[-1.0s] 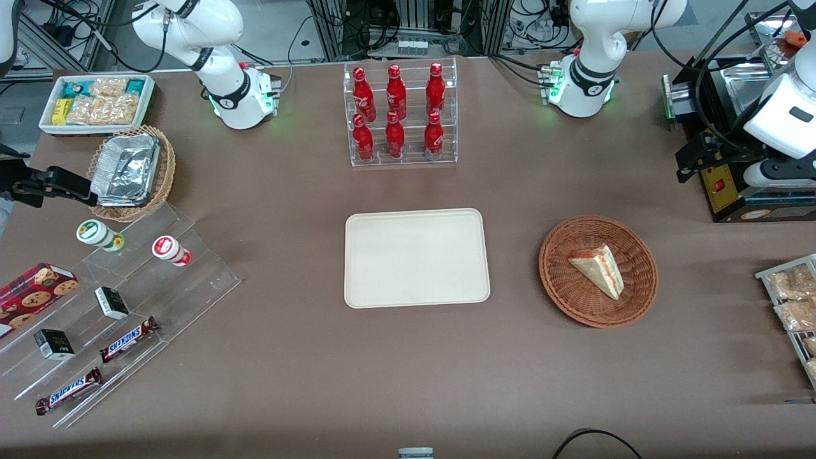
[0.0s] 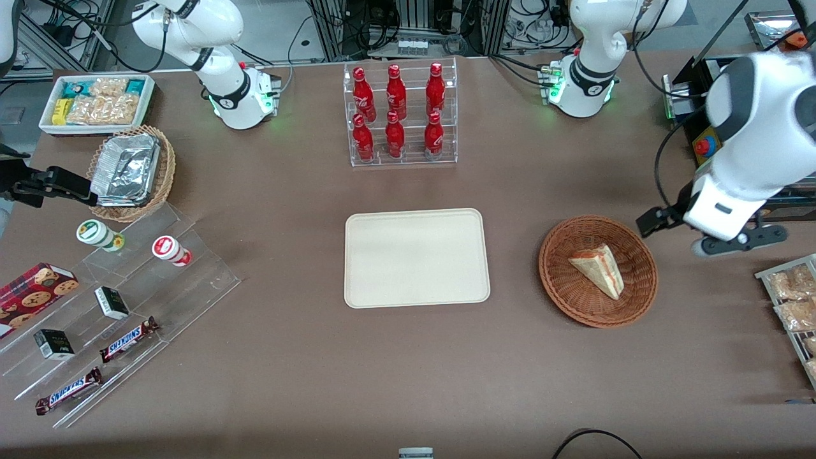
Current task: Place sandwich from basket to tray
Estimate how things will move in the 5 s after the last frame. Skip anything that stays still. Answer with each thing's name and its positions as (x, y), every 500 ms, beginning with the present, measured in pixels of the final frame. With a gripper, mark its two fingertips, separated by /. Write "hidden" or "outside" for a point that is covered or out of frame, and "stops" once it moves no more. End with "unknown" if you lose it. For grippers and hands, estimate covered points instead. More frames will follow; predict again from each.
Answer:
triangular wrapped sandwich: (600, 270) (600, 270) (600, 270) (600, 270) (600, 275) (597, 262) (544, 241) (458, 253) (412, 263) stops
gripper: (643, 234)/(687, 225) (615, 260)/(646, 243) (595, 257)/(621, 238) (587, 268)/(611, 250) (593, 268)/(604, 260) (611, 251)/(616, 248) (529, 221)/(536, 218) (449, 230)/(456, 229) (404, 245)/(411, 245) (407, 249)/(413, 250) (402, 249)/(418, 250)

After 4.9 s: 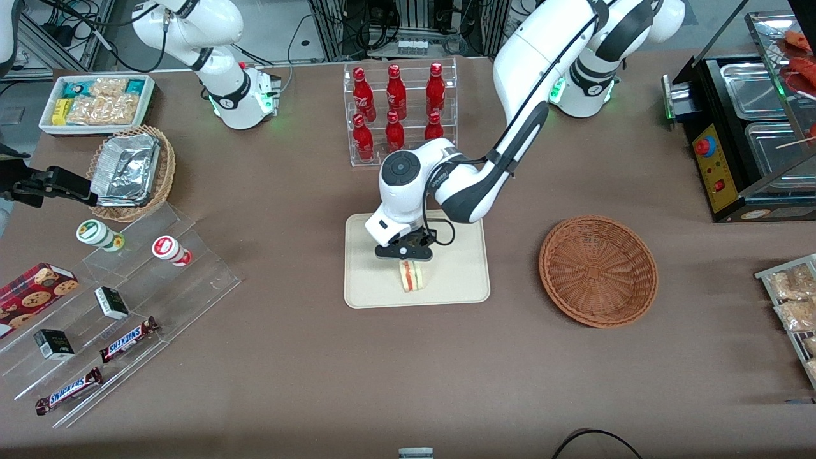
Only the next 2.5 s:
gripper: (405, 250)/(415, 250) (392, 253)/(426, 253) (446, 239)/(489, 230) (569, 195)/(618, 189) (650, 185)/(701, 180) (657, 203)/(711, 201)

